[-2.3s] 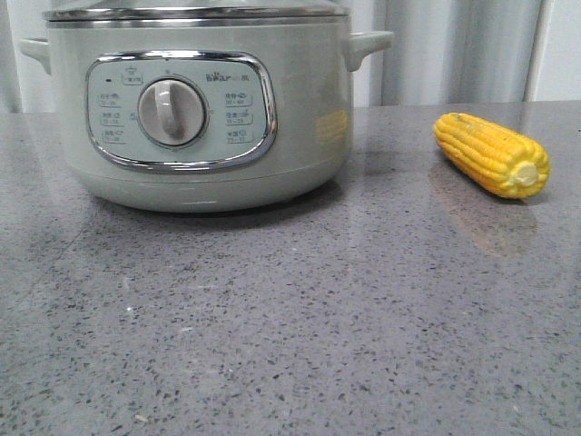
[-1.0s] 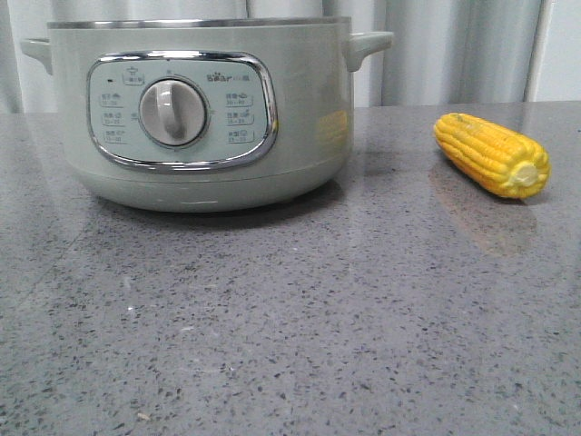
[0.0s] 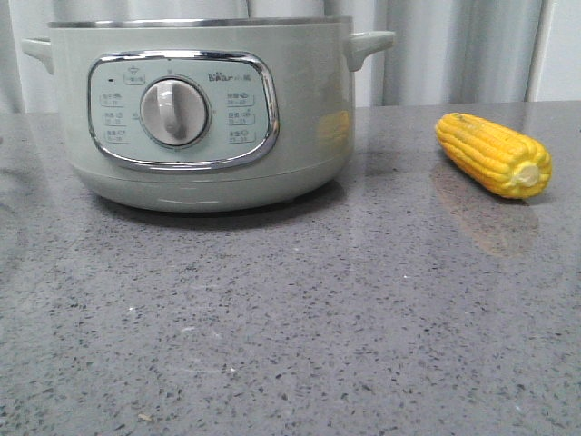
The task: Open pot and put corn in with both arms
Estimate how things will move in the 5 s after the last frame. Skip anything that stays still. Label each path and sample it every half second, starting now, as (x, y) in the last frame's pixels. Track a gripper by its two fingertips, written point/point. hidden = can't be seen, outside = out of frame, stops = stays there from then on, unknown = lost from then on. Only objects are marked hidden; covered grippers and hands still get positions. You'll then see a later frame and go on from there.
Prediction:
right gripper: outside outside outside (473, 92)/(569, 104) outside outside outside (202, 3)/(296, 15) outside outside outside

